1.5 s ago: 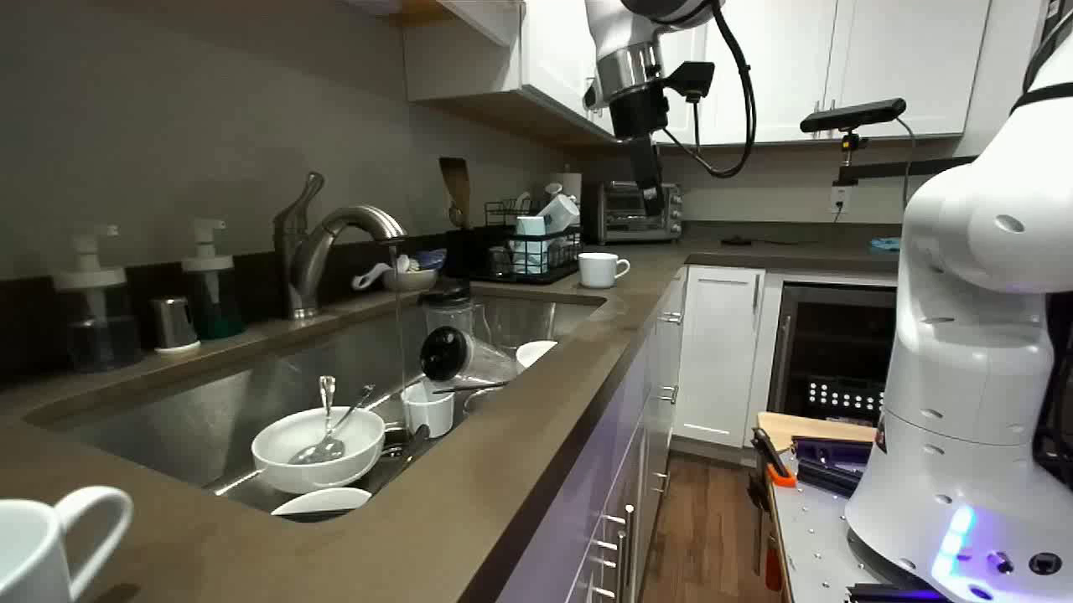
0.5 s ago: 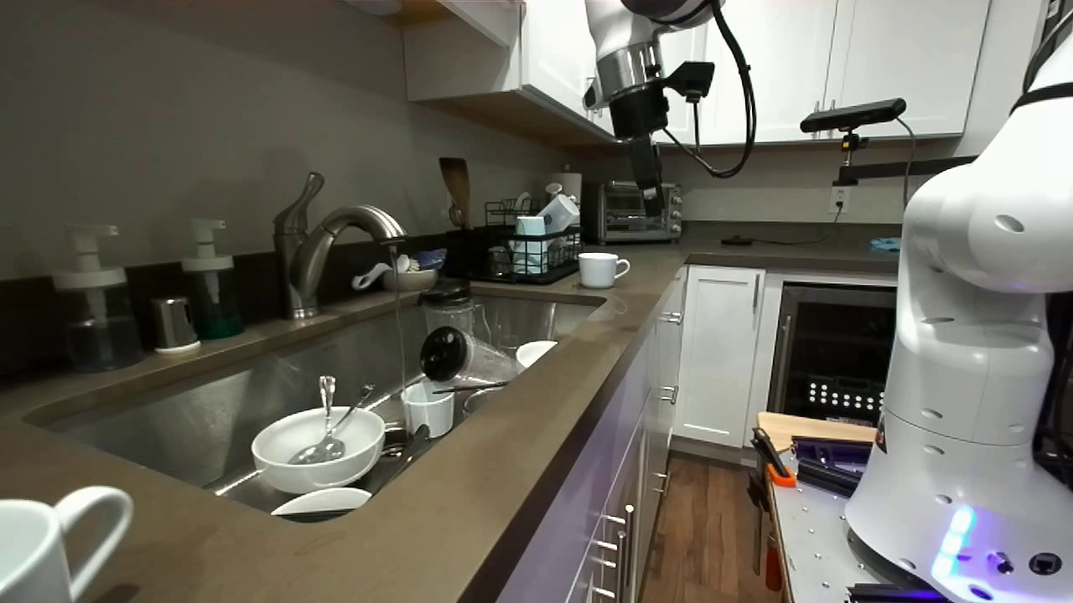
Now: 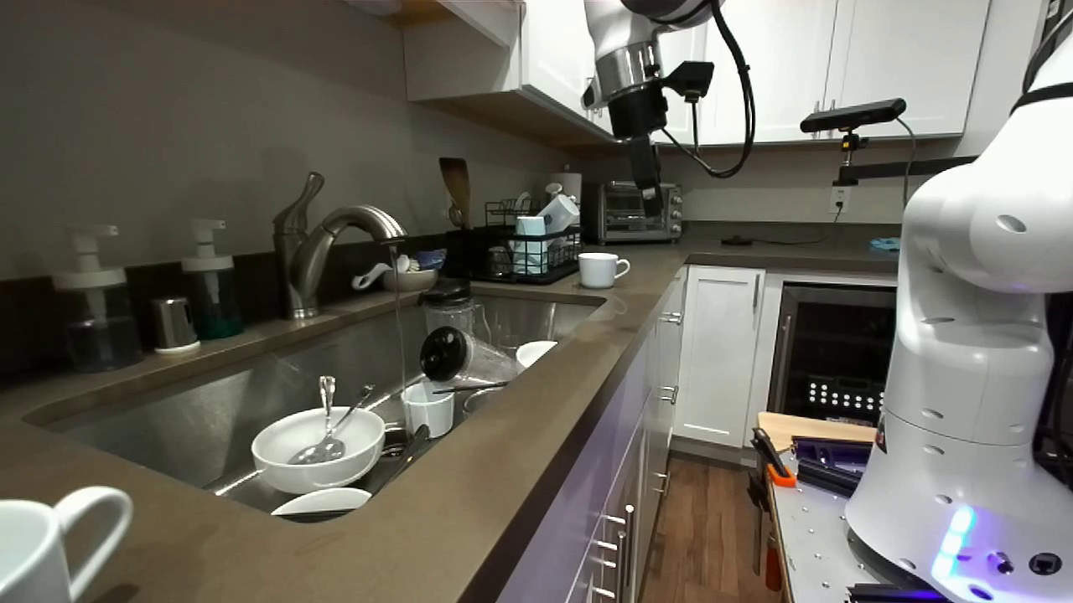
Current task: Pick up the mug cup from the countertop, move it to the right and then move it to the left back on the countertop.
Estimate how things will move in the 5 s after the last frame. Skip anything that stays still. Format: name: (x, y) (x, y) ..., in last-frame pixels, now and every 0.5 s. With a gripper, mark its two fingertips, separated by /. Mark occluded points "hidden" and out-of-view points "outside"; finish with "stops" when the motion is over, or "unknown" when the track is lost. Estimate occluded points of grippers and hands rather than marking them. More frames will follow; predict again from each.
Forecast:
gripper: (658, 210)/(654, 217) (651, 211)/(649, 218) (612, 222)/(618, 228) (544, 258)/(568, 270) (475, 329)/(524, 346) (386, 386)/(461, 399) (309, 429)/(398, 449) (272, 415)/(349, 446) (293, 401)/(364, 429) (324, 374)/(402, 390) (299, 408)/(405, 420)

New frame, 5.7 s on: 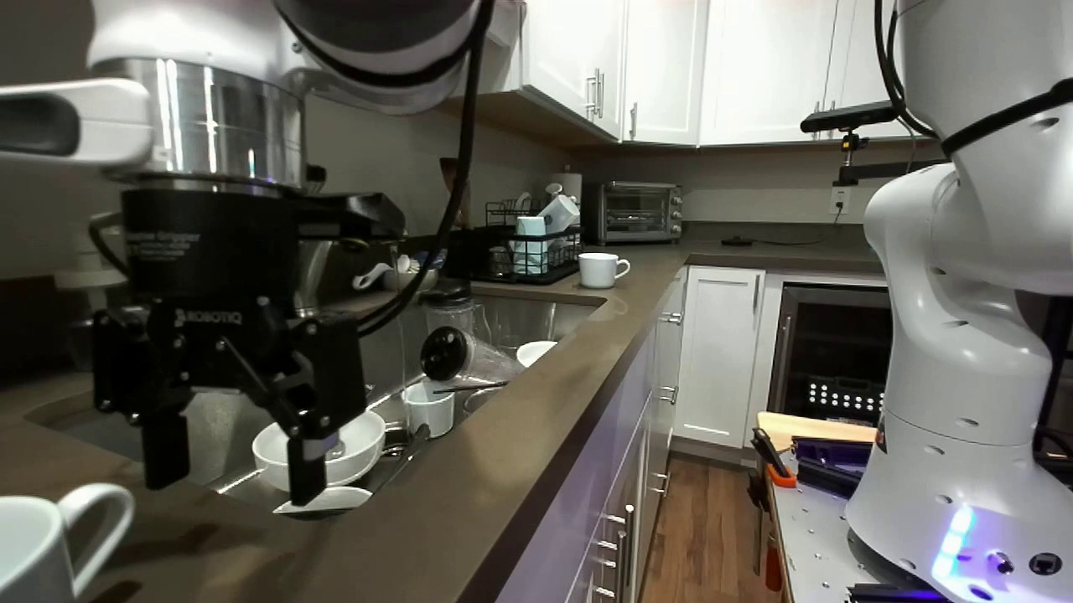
white mug: (23, 566) (23, 566) (23, 566) (23, 566) (23, 566) (23, 566) (23, 566) (23, 566) (20, 569) (45, 534) (98, 459)
gripper: (180, 480)/(307, 495) (86, 545)/(220, 559) (60, 554)/(160, 561) (61, 548)/(180, 551) (92, 544)/(167, 550) (80, 539)/(171, 548) (89, 555)/(151, 560) (75, 559)/(155, 566) (97, 564)/(123, 567) (122, 546)/(147, 549) (192, 418)/(210, 421)

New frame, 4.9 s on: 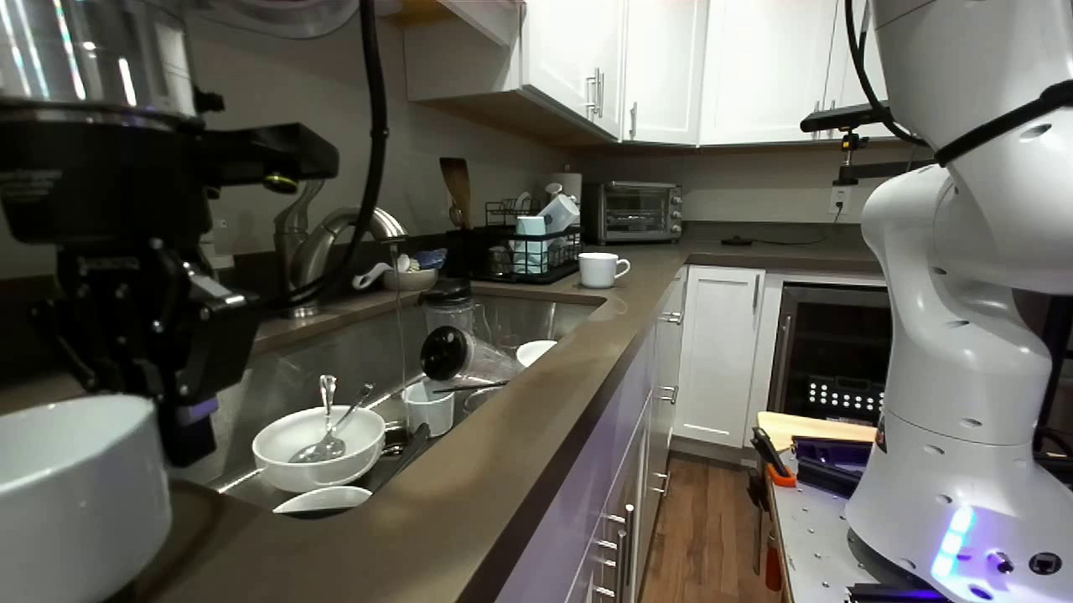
white mug: (70, 499) (173, 356) (250, 338) (244, 363) (248, 384) (315, 378) (377, 343) (396, 335) (390, 328) stops
gripper: (174, 458)/(194, 461) (263, 340)/(274, 343) (320, 325)/(329, 327) (322, 335)/(332, 338) (324, 379)/(327, 385) (390, 374)/(390, 381) (436, 341)/(434, 346) (442, 338)/(440, 342) (433, 330)/(430, 334) stops

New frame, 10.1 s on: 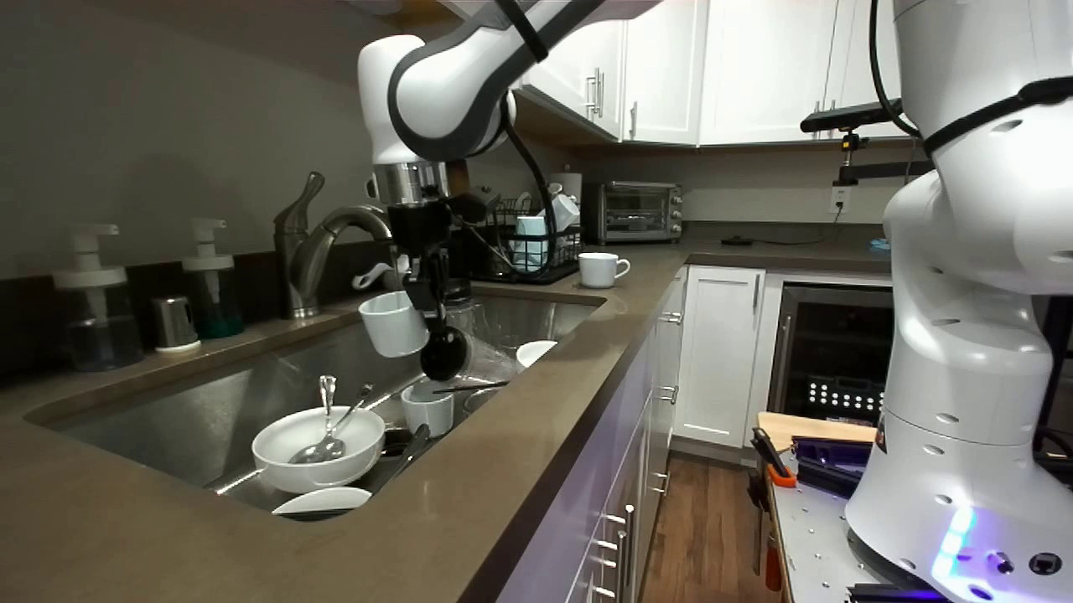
white mug: (396, 323) (406, 336) (407, 322) (355, 318) (307, 336) (287, 344) (285, 353) (266, 378) (197, 390) (116, 420) (40, 470)
gripper: (440, 326)/(437, 331) (450, 338)/(448, 342) (454, 323)/(452, 328) (411, 320)/(409, 325) (356, 346)/(356, 352) (356, 346)/(356, 351) (359, 353)/(358, 358) (348, 376)/(348, 382) (299, 373)/(298, 380) (227, 414)/(226, 422) (150, 457)/(148, 467)

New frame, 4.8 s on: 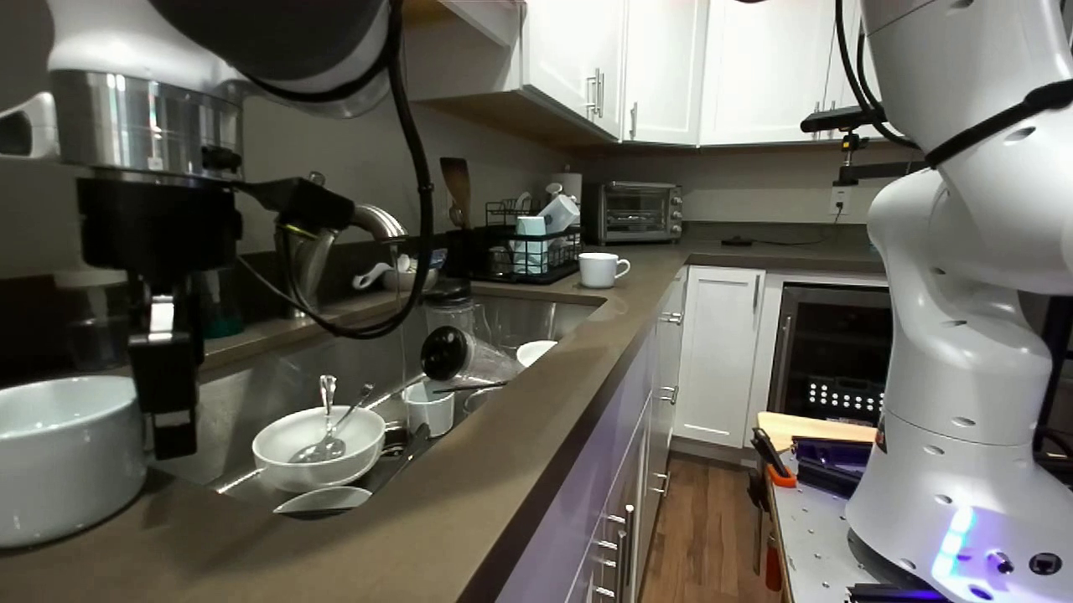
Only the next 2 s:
white mug: (54, 459) (19, 486) stops
gripper: (180, 444)/(178, 454) (124, 465)/(121, 482) (122, 424)/(113, 466) (193, 364)/(186, 398) (278, 332)/(279, 358)

